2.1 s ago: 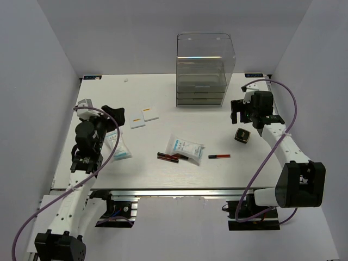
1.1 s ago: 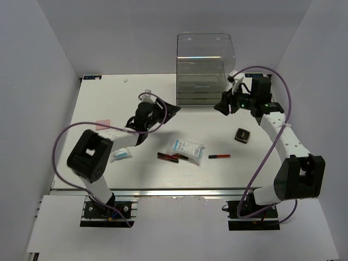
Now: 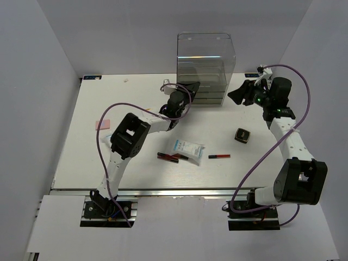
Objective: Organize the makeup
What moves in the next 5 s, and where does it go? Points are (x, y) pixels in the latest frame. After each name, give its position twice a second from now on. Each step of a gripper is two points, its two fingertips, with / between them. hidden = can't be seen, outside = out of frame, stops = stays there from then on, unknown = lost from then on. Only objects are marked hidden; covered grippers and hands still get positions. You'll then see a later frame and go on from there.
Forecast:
robot's left gripper: (197, 86)/(198, 83) (199, 85)/(199, 84) (199, 86)/(199, 86) (202, 85)/(202, 84) (204, 82)/(205, 81) (206, 81)/(206, 80) (206, 78)/(206, 78) (192, 85)/(197, 79) (172, 133)/(180, 125) (177, 149)/(182, 139) (180, 154)/(185, 146)
robot's right gripper: (229, 93)/(236, 92) (229, 94)/(236, 92) (229, 95)/(237, 93) (227, 92)/(237, 91) (226, 84)/(235, 86) (226, 74)/(231, 79) (228, 73)/(230, 74) stops

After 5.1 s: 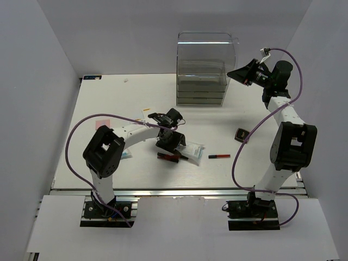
white and blue cotton pad packet: (185, 150) (192, 143) (199, 117) (201, 92) (201, 86) (200, 81) stops
white and blue cotton pad packet: (117, 146) (117, 146) (117, 146) (117, 146) (117, 146) (117, 146) (117, 146) (117, 146) (117, 146) (118, 146) (130, 133)
robot's left gripper: (181, 154)/(185, 146) (189, 145)/(189, 145) (197, 119)/(197, 119) (202, 87)/(202, 87) (198, 77)/(198, 77) (199, 77)/(201, 70) (192, 102)/(194, 98) (132, 137)/(141, 126) (116, 142)/(129, 139) (119, 143)/(123, 142) (130, 138)/(130, 138)

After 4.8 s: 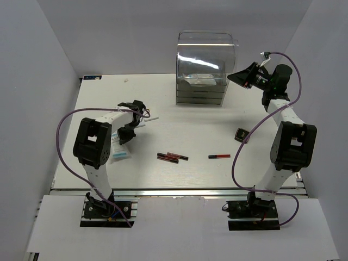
white and blue cotton pad packet: (119, 146) (149, 112) (191, 102) (202, 92) (200, 77) (196, 68) stops
robot's left gripper: (121, 144)/(121, 144) (151, 112)/(151, 112) (188, 103)/(188, 103) (201, 94)/(201, 94) (200, 77)/(200, 77) (196, 71)/(196, 71) (195, 73)/(196, 69) (197, 75)/(197, 74) (193, 101)/(195, 94) (192, 101)/(193, 98) (197, 97)/(198, 93)
robot's right gripper: (228, 76)/(229, 77) (229, 76)/(230, 76) (229, 75)/(230, 76) (229, 75)/(230, 76) (229, 74)/(230, 75) (229, 75)/(230, 75) (229, 74)/(230, 75) (229, 74)/(230, 75) (228, 77)/(231, 79) (234, 95)/(241, 97) (238, 102)/(242, 102)

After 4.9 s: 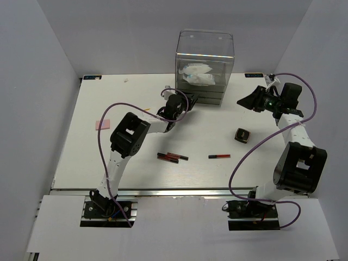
bright red lip gloss with black cap: (219, 157) (219, 157) (219, 157) (219, 157) (219, 157) (219, 157) (219, 157) (212, 141) (205, 108) (203, 102) (202, 107)
robot's left gripper: (197, 98)/(198, 94) (197, 93)/(198, 90) (197, 92)/(197, 92) (193, 105)/(193, 105) (188, 114)/(193, 103) (154, 116)/(164, 105) (145, 137)/(152, 126) (147, 149)/(153, 135) (151, 160)/(158, 145) (153, 156)/(159, 143) (149, 134)/(149, 134)
robot's right gripper: (238, 101)/(242, 102) (237, 102)/(241, 102) (238, 102)/(242, 103) (236, 104)/(241, 104) (212, 138)/(217, 127) (217, 166)/(217, 152) (218, 161)/(218, 153) (213, 153)/(213, 153) (199, 94)/(200, 93) (200, 100)/(203, 94) (190, 116)/(190, 113)

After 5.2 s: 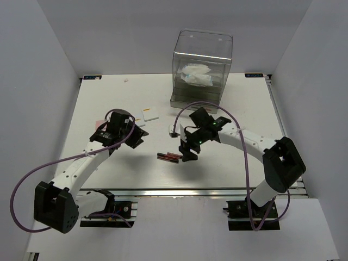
red lip gloss with black cap: (178, 156) (178, 156) (178, 156) (183, 136) (189, 112) (196, 99) (199, 99) (197, 98) (195, 103) stops
robot's left gripper: (143, 140)/(148, 134) (145, 154)/(150, 145) (144, 157)/(150, 148) (145, 159)/(151, 150) (147, 154)/(152, 147) (146, 154)/(152, 147) (146, 153)/(150, 148) (144, 155)/(147, 151) (147, 156)/(148, 154) (150, 158)/(151, 156) (152, 162)/(153, 160)
robot's right gripper: (182, 160)/(182, 149) (185, 165)/(186, 154) (183, 158)/(185, 153) (183, 152)/(183, 150) (194, 109)/(195, 108) (198, 102)/(202, 94) (183, 128)/(184, 120) (170, 159)/(172, 151) (168, 159)/(171, 151) stops

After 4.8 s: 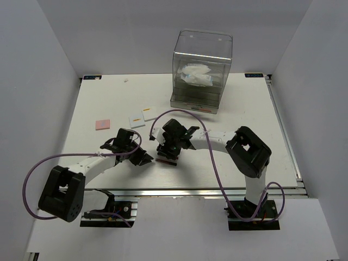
dark red lip gloss with black cap: (168, 156) (169, 151) (171, 149) (175, 144) (179, 132) (187, 111) (192, 98) (195, 96) (196, 95) hidden hidden
brown-red lip gloss with black cap: (166, 162) (164, 167) (162, 173) (161, 177) (163, 176) (169, 165) (176, 152) (181, 141) (184, 136) (186, 125) (185, 129)
robot's left gripper: (152, 160)/(153, 159) (153, 162)/(155, 160) (150, 160)/(150, 160) (153, 180)/(153, 180) (156, 180)/(156, 180) (164, 165)/(164, 165) (164, 159)/(164, 159) (158, 152)/(158, 152) (153, 154)/(160, 148) (150, 155)/(158, 149) (149, 155)/(157, 149)
robot's right gripper: (167, 158)/(170, 150) (168, 152)/(168, 150) (170, 149)/(171, 147) (173, 145)/(174, 144) (176, 136)/(177, 135) (187, 103)/(187, 102) (191, 98)/(194, 92) (186, 107)/(191, 95) (184, 141)/(189, 128) (181, 131)/(185, 121) (183, 131)/(184, 128)

